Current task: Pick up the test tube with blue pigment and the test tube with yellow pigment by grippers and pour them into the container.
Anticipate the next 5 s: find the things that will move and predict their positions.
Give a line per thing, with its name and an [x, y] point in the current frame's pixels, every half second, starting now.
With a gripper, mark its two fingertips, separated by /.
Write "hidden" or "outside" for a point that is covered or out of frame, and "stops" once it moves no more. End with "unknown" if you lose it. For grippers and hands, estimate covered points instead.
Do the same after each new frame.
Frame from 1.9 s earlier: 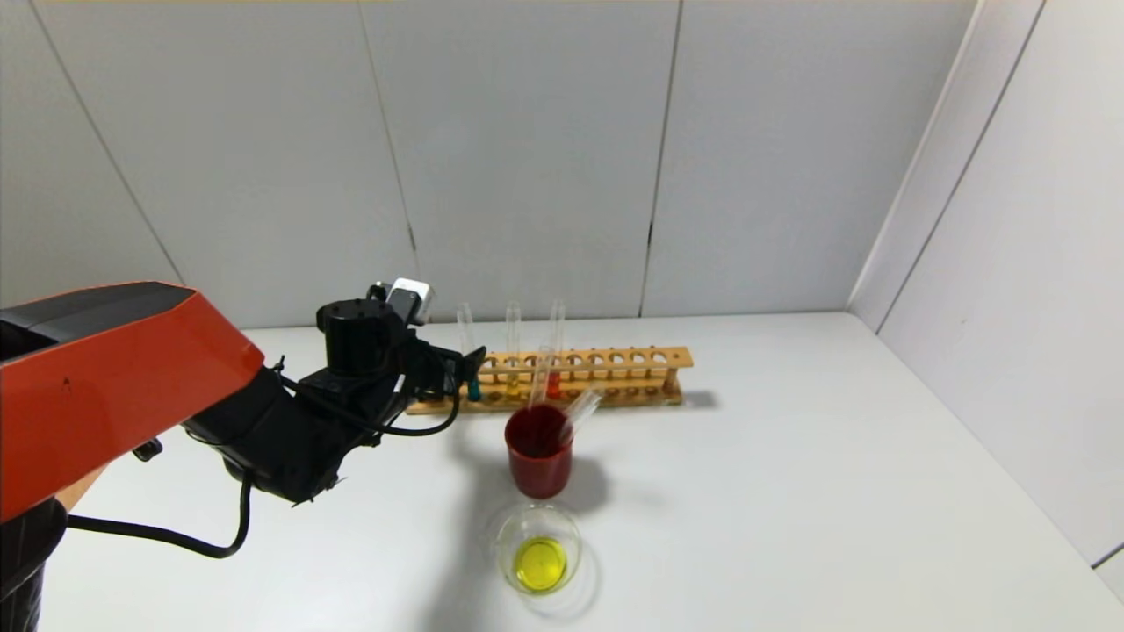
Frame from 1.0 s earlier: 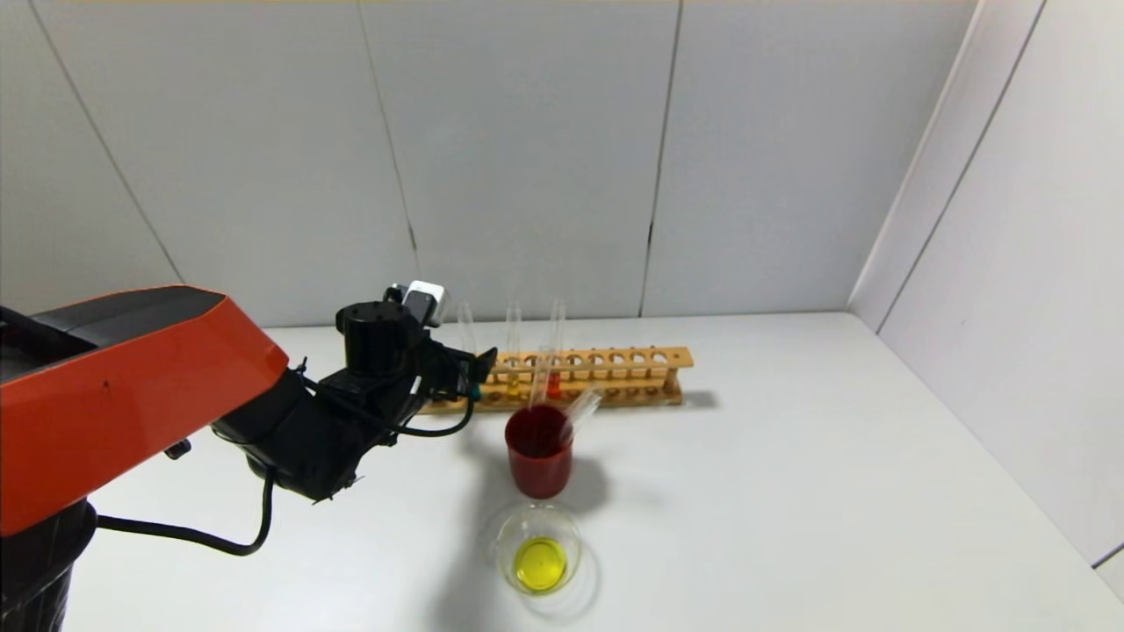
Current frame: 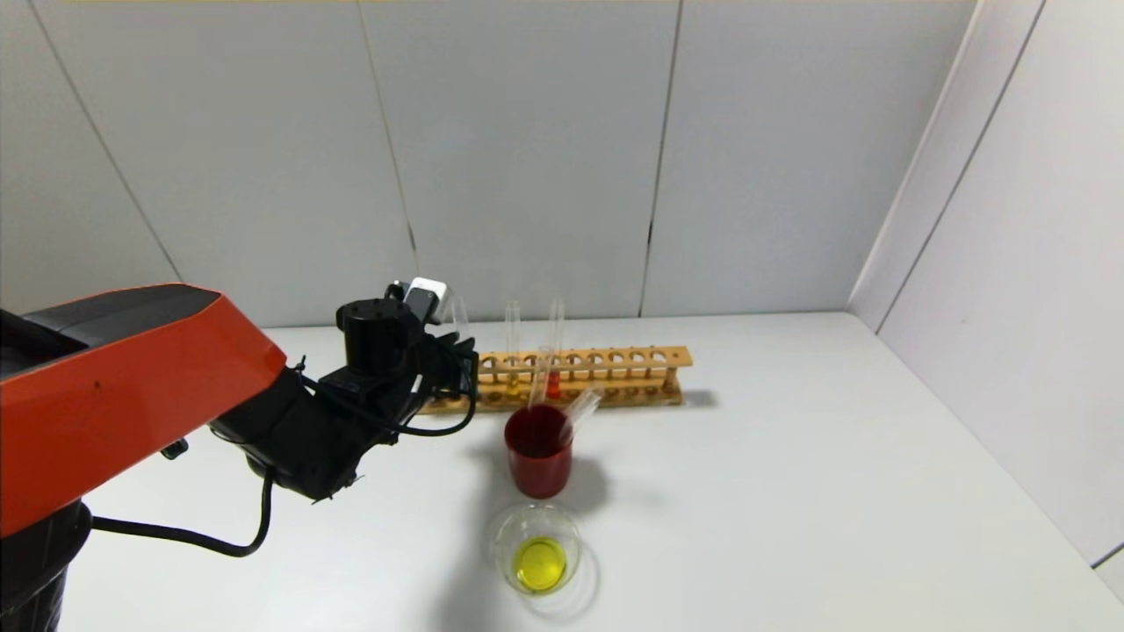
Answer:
test tube with blue pigment: [464, 344] [452, 296] [425, 247] [357, 296] [325, 394] [366, 444] [397, 478] [419, 490] [430, 486] [432, 483] [438, 481]
robot's left gripper: [458, 338]/[467, 340] [449, 283]/[459, 286] [417, 230]/[430, 235] [337, 301]/[351, 308] [322, 399]/[335, 411] [382, 446]/[390, 461] [413, 472]/[417, 488] [445, 480]/[448, 496] stops

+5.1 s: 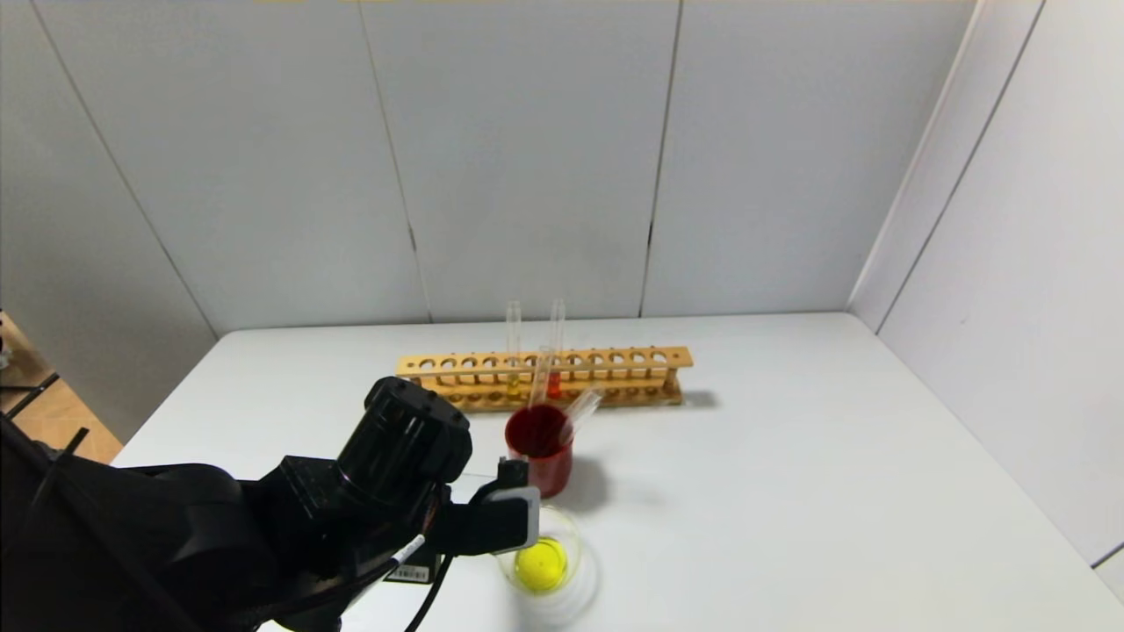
test tube with blue pigment: [439, 481] [449, 484] [453, 492] [456, 490] [462, 482] [462, 477] [464, 473] [467, 474] stops
robot's left gripper: [451, 479]/[451, 494] [457, 484]/[455, 499] [458, 492]/[456, 507] [465, 486]/[462, 500] [469, 481]/[465, 495] [466, 473]/[462, 487] [471, 470]/[465, 484] [470, 471]/[465, 485] [471, 473]/[466, 486] stops

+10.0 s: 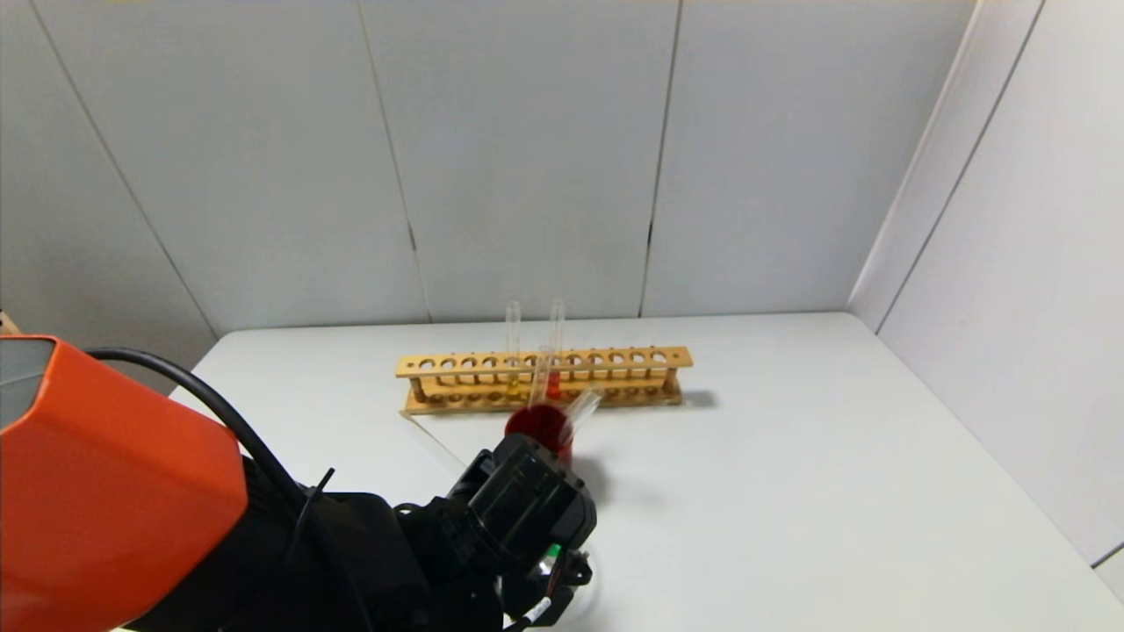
test tube with blue pigment: [472, 470] [471, 469] [482, 469] [496, 469] [509, 469] [519, 431] [522, 401] [522, 377] [525, 400] [531, 419] [549, 431]
robot's left gripper: [479, 482]/[471, 494] [480, 480]/[471, 492] [482, 469]/[475, 482] [464, 484]/[463, 499] [509, 425]/[519, 437] [506, 382]/[519, 390] [518, 378]/[532, 383] [524, 360]/[537, 363] [519, 384]/[531, 386] [521, 400]/[534, 403] [513, 397]/[547, 407]

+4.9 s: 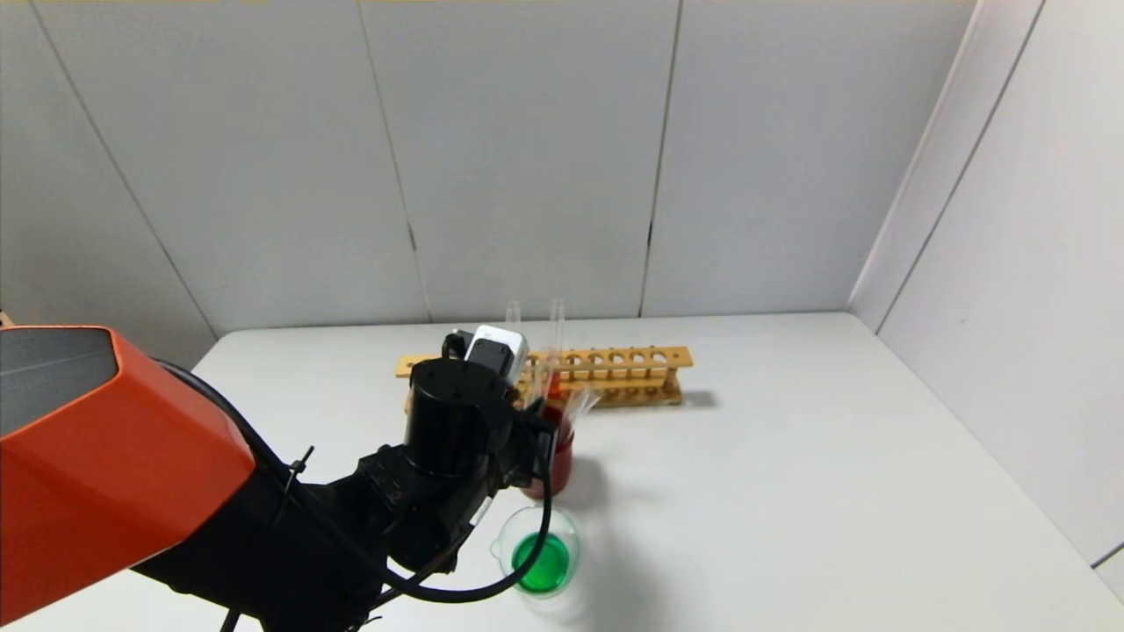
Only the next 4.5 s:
robot's left gripper: [519, 399]/[541, 405] [486, 379]/[561, 399] [395, 331]/[489, 349] [137, 300]/[282, 303] outside outside outside outside outside outside

